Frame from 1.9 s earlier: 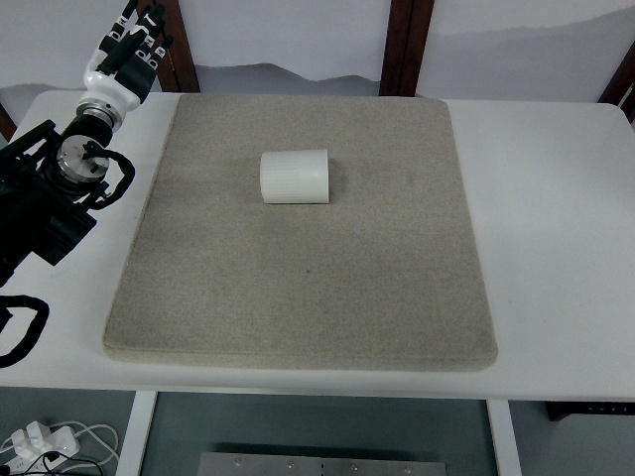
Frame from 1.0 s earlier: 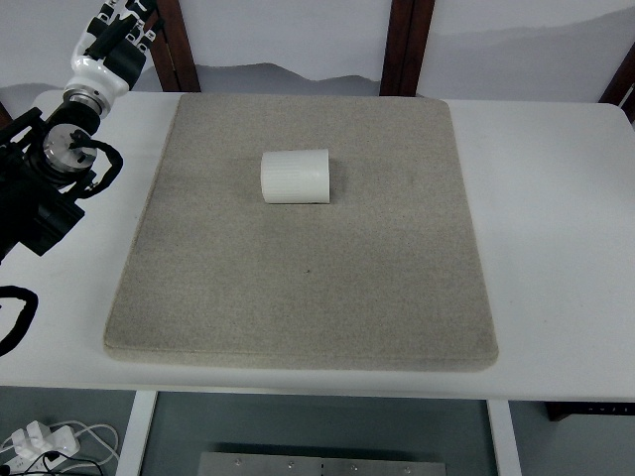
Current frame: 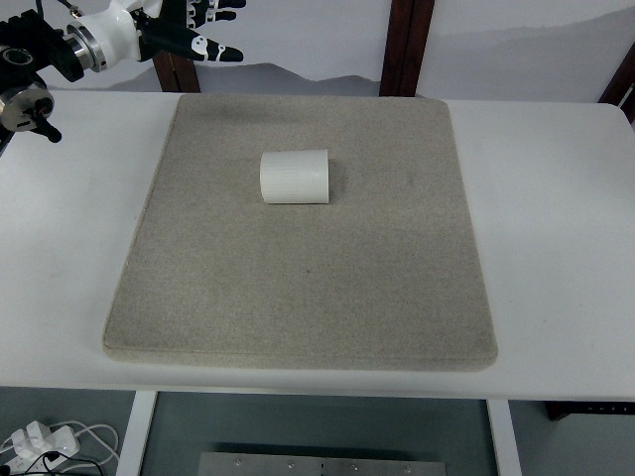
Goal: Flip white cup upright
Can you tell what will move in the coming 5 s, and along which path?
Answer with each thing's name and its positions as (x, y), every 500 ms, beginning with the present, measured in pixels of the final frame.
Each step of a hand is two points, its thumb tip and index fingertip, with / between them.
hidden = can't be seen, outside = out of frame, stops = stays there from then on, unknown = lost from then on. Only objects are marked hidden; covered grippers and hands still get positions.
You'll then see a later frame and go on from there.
white mug: (295, 177) (295, 177) (295, 177) (295, 177) (295, 177) (294, 178) (294, 179) (293, 182) (304, 167) (321, 141) (312, 103)
black and white robot hand: (241, 57)/(244, 3) (263, 134)/(297, 58) (276, 178)/(318, 113) (285, 192)/(324, 133) (293, 196)/(330, 140) (295, 202)/(333, 148) (295, 208)/(334, 155) (294, 209)/(332, 161) (305, 191)/(340, 141) (324, 163)/(353, 107) (312, 120)/(335, 60)

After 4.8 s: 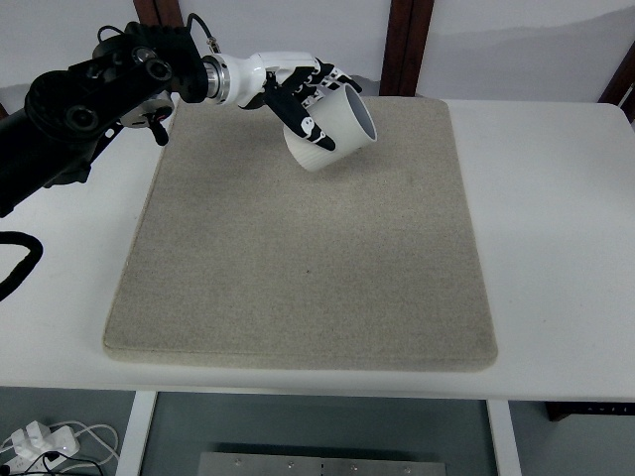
white mug: (330, 127) (290, 75) (264, 61) (269, 84) (275, 115) (279, 147) (281, 159) (279, 163) (264, 173) stops
black and white robot hand: (333, 148)/(360, 89) (288, 88)/(305, 25) (259, 74)/(265, 8) (265, 97)/(267, 32) (271, 129)/(274, 66) (276, 162)/(284, 101) (278, 174)/(288, 114) (278, 173)/(288, 112) (277, 165)/(283, 98) (276, 129)/(279, 57) (259, 85)/(253, 13)

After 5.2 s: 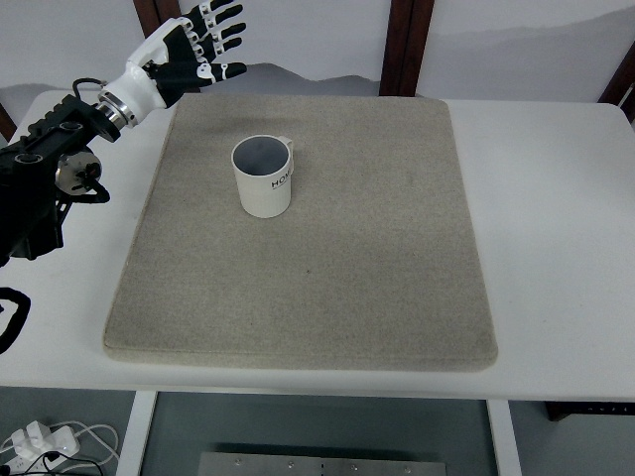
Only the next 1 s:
black and white robot hand: (245, 68)/(233, 0) (177, 9)/(142, 0) (126, 49)/(125, 14)

